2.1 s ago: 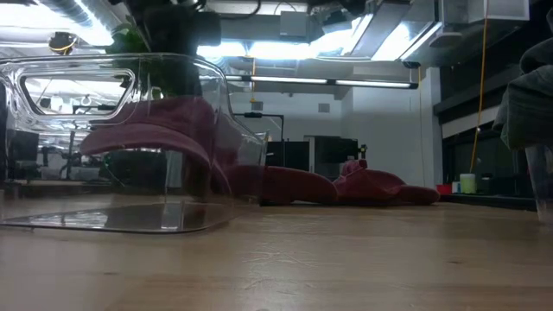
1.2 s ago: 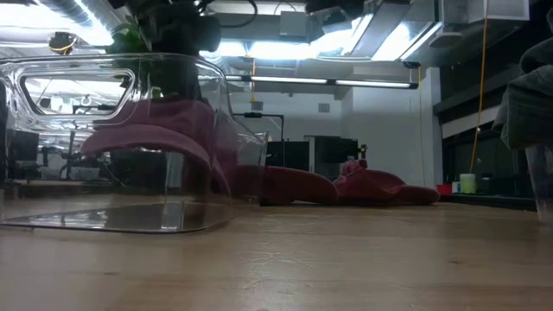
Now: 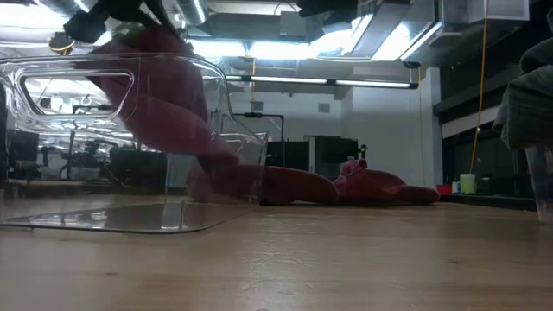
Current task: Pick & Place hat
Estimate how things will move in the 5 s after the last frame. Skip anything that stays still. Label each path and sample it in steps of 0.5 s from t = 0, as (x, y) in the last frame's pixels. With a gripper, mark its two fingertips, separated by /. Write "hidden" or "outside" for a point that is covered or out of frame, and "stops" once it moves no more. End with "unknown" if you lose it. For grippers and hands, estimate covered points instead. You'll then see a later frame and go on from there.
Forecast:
maroon baseball cap: (156, 97) (155, 130) (150, 127) stops
maroon baseball cap: (262, 184) (262, 184) (262, 184) (262, 184) (262, 184) (262, 184) (262, 184) (262, 184) (263, 178) (270, 147) (277, 116)
robot's left gripper: (180, 48)/(181, 48) (178, 61)/(181, 59) (147, 67)/(164, 54) (155, 35)/(166, 15) (165, 43)/(172, 34) (175, 49)/(183, 45) (184, 53)/(192, 48) (188, 56)/(194, 50) stops
robot's right gripper: (301, 8)/(302, 16) (300, 8)/(302, 16) (300, 7)/(302, 15) (309, 16)/(308, 23) (320, 64)/(319, 68) (306, 101)/(306, 105) (310, 115)/(310, 117) (305, 150)/(306, 150) (303, 183)/(302, 179) (300, 177)/(300, 177) (310, 101)/(310, 102)

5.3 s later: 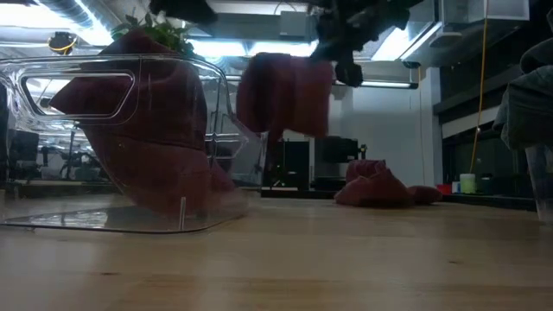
maroon baseball cap: (282, 98) (259, 54) (251, 33) (248, 29) (253, 22) (260, 15) (220, 6) (220, 23) (241, 30) (239, 29) (226, 27)
robot's left gripper: (211, 31)/(217, 27) (218, 17)/(228, 16) (219, 33)/(233, 37) (230, 26)/(235, 25) outside outside outside outside outside outside outside
robot's right gripper: (309, 61)/(309, 63) (294, 9)/(294, 11) outside outside outside outside outside/(312, 3) outside outside/(270, 1) outside/(266, 0) outside

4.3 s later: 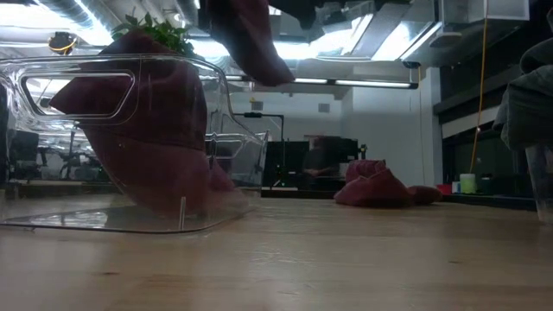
maroon baseball cap: (245, 29) (231, 27) (205, 31) (199, 44) (233, 40) (248, 30) (259, 23) (274, 16) (287, 4) (280, 8) (231, 15)
robot's right gripper: outside outside outside outside/(272, 23) outside/(261, 14) outside outside outside outside outside outside

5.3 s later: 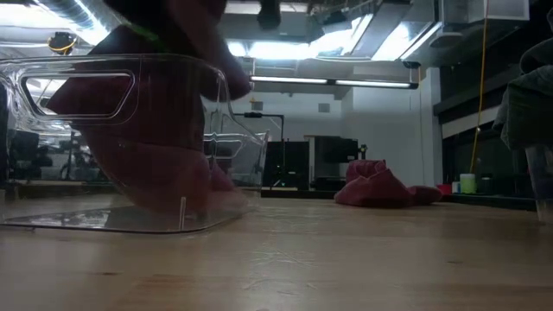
maroon baseball cap: (179, 22) (165, 43) (185, 45) (200, 42) (201, 52) (194, 51) (187, 54) (182, 73) (186, 84) (178, 91) (156, 93)
robot's right gripper: outside (186, 30)/(187, 31) (196, 11)/(197, 12) (229, 22)/(229, 23) (220, 23)/(220, 24) (213, 28)/(214, 29) (208, 18)/(208, 19) (215, 27)/(216, 28) (219, 53)/(220, 54) (199, 51)/(201, 54) (180, 52)/(188, 72)

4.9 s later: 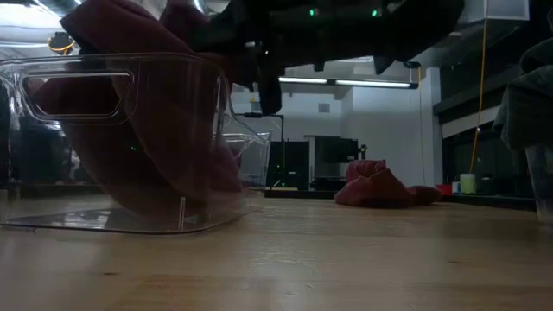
maroon baseball cap: (137, 129) (137, 129) (137, 129) (137, 129) (136, 131) (126, 134) stops
maroon baseball cap: (156, 93) (156, 93) (156, 93) (156, 93) (145, 105) (138, 121) stops
maroon baseball cap: (383, 186) (383, 186) (383, 186) (383, 186) (383, 186) (383, 186) (383, 186) (383, 186) (383, 186) (369, 177) (309, 127)
robot's left gripper: outside outside outside outside (186, 73)/(181, 66) (142, 113)/(137, 110) (163, 78)/(160, 73) (183, 23)/(183, 18) (181, 21)/(181, 16) (185, 28)/(187, 26) (205, 34)/(207, 31)
robot's right gripper: (181, 49)/(187, 62) (170, 32)/(178, 78) outside/(220, 30) outside/(271, 10) outside/(290, 19) (325, 9)/(320, 34) (350, 34)/(349, 48) (363, 128)/(379, 126) (349, 164)/(366, 166) (351, 169)/(352, 170) (295, 68)/(296, 69)

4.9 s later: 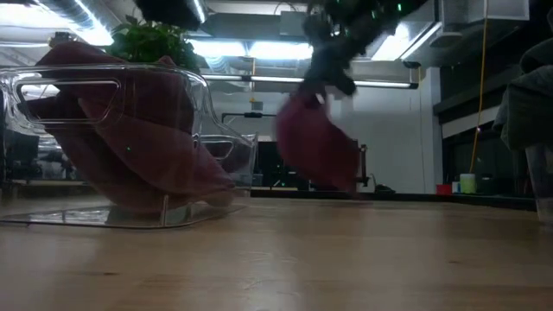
maroon baseball cap: (316, 143) (282, 60) (276, 46) (285, 40) (272, 39) (254, 52) (228, 65) (224, 55) (220, 45) (228, 30) (240, 30)
robot's left gripper: (198, 35)/(200, 32) (225, 18)/(235, 8) (245, 36)/(253, 18) (251, 28)/(255, 7) (251, 22)/(256, 2) (249, 19)/(249, 17) (221, 31)/(222, 30) outside outside outside outside
robot's right gripper: (302, 92)/(303, 93) (288, 10)/(289, 11) outside outside outside outside outside/(292, 5) outside outside/(236, 7) outside outside

